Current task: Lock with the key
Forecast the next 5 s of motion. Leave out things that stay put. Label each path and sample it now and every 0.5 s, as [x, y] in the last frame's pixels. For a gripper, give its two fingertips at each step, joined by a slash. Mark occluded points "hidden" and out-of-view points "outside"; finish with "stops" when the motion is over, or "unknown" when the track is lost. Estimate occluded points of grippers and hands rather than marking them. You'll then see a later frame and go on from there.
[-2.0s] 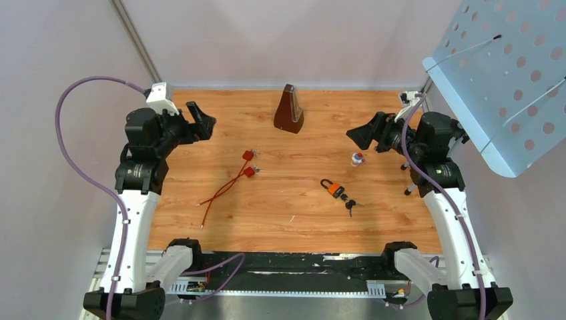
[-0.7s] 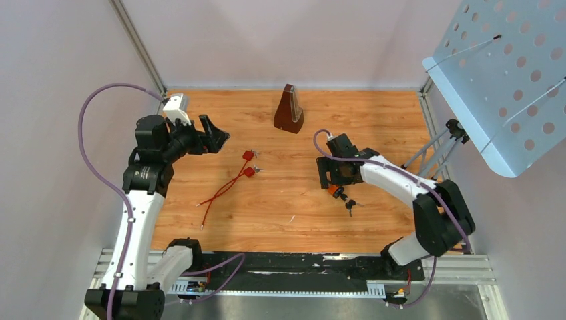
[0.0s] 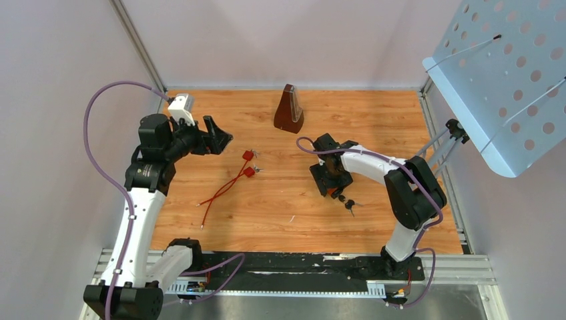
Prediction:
orange padlock: [333, 187] hidden [304, 122] [298, 120] hidden hidden hidden [295, 119] [290, 127] [287, 141] [286, 140]
black-headed keys on a ring: [349, 204] [335, 196] [306, 148] [291, 142] hidden [292, 142] [286, 142] [280, 144] [270, 144] [263, 153] [261, 151]
robot's left gripper: [209, 134]/[231, 135] [213, 136]/[234, 138] [236, 127]/[251, 135] [265, 118]/[282, 132] [285, 114]/[302, 126] [290, 113]/[303, 119] [298, 116]/[305, 120] [297, 123]/[302, 124] [285, 126]/[289, 128] [285, 147]/[285, 150] [285, 145]/[284, 148]
robot's right gripper: [324, 195]/[340, 189] [319, 192]/[329, 190] [298, 125]/[308, 126] [294, 116]/[301, 124] [296, 111]/[300, 122] [295, 111]/[298, 123] [293, 113]/[295, 125] [293, 111]/[299, 137] [313, 119]/[328, 123] [297, 144]/[304, 140] [294, 147]/[296, 145]

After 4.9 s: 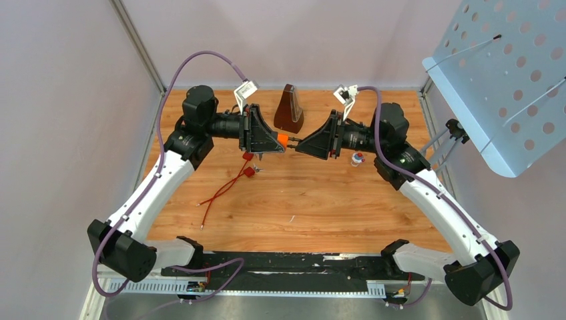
robot's left gripper: [285, 145]/[284, 148] [284, 140]/[284, 146] [279, 133]/[280, 147] [273, 122]/[276, 141] [279, 136]/[278, 144] [279, 136]/[278, 145] [280, 139]/[279, 144] [277, 135]/[278, 139] [277, 138]/[278, 141] stops

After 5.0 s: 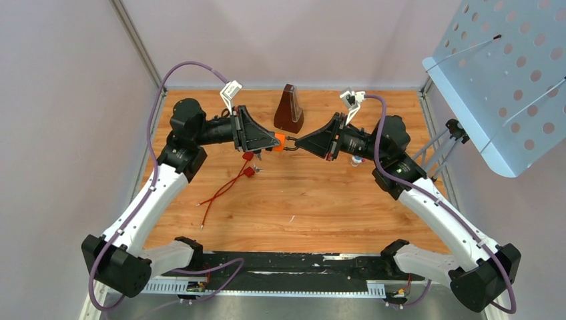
orange padlock: [284, 142] [286, 138] [286, 131] [286, 133] [283, 130] [280, 126] [279, 126] [279, 127] [279, 127] [283, 131] [285, 131]
robot's left gripper: [280, 139]/[280, 141] [285, 136]/[285, 138] [285, 130]/[287, 131] [284, 132]/[286, 132] [279, 125]/[280, 123] [277, 122]/[277, 120] [277, 128]/[276, 125] [276, 126]/[276, 124] [276, 126]/[275, 124] [274, 129]/[274, 125] [274, 135]/[276, 135]
robot's right gripper: [295, 142]/[295, 142] [292, 138]/[292, 137] [290, 129]/[291, 129] [289, 135]/[300, 138] [284, 127]/[289, 131] [286, 121]/[288, 124] [281, 116]/[282, 117] [277, 118]/[279, 121] [279, 119]/[279, 120] [284, 120]/[285, 120] [287, 119]/[288, 120]

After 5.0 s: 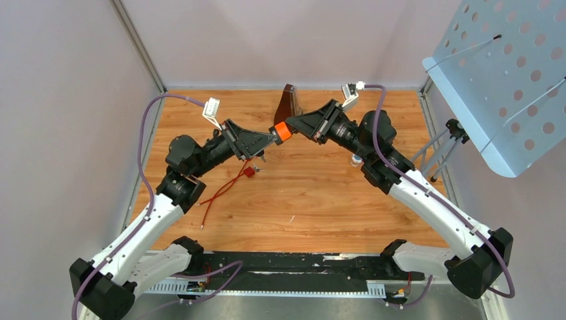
orange padlock: [285, 131] [286, 132] [304, 120] [321, 136] [325, 154] [318, 168] [319, 164] [320, 164] [320, 164] hidden hidden
black-headed keys on a ring: [262, 152] [261, 154] [257, 158] [272, 160] [293, 158] [312, 154] [310, 158] [310, 158] [310, 158] hidden hidden
robot's left gripper: [274, 135]/[276, 136] [270, 138]/[271, 139] [262, 142]/[263, 142] [272, 148]/[274, 148] [309, 148]/[312, 147] [315, 150]/[319, 150] [307, 151]/[318, 150] [279, 139]/[296, 140] [226, 164]/[246, 159] [211, 173]/[230, 166] [199, 176]/[219, 168]
robot's right gripper: [287, 119]/[288, 120] [290, 120]/[291, 120] [309, 110]/[309, 110] [321, 120]/[321, 121] [329, 156]/[330, 157] [319, 160]/[320, 161] [320, 156]/[323, 159] [315, 145]/[332, 153] [284, 149]/[296, 151] [246, 163]/[258, 165] [240, 161]/[251, 164]

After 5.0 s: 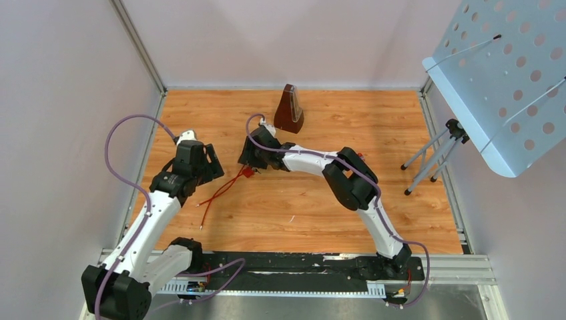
red cable lock: [229, 184] [235, 170] [241, 155] [245, 144] [260, 153] [262, 160] [261, 159] [260, 158] [255, 156] [247, 156] [242, 155]
robot's left gripper: [199, 176]/[219, 168] [194, 181]/[215, 173] [195, 159]/[217, 150] [216, 125]/[235, 119] [243, 115]/[252, 113] [251, 118]/[257, 118] [252, 121]/[256, 120] [254, 122]/[255, 122] [243, 112]/[245, 110] [236, 110]/[239, 109] [238, 117]/[241, 115]
robot's right gripper: [241, 161]/[251, 164] [243, 160]/[244, 160] [246, 137]/[246, 137] [246, 121]/[246, 121] [254, 130]/[255, 129] [254, 133]/[255, 133] [255, 133]/[255, 133] [254, 134]/[255, 134] [266, 136]/[273, 126] [251, 191]/[248, 165] [247, 195]/[241, 175]

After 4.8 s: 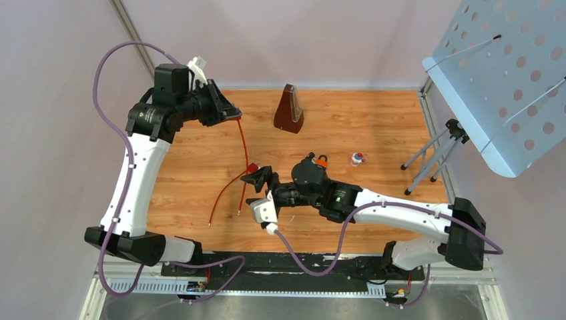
red cable lock: [243, 157] [241, 153] [239, 148] [238, 142] [240, 136] [241, 130] stops
robot's right gripper: [246, 200]/[241, 179] [241, 192]/[236, 178] [231, 189]/[230, 188] [232, 166]/[232, 165] [240, 152]/[240, 151] [238, 148]/[238, 147] [239, 146]/[239, 145] stops

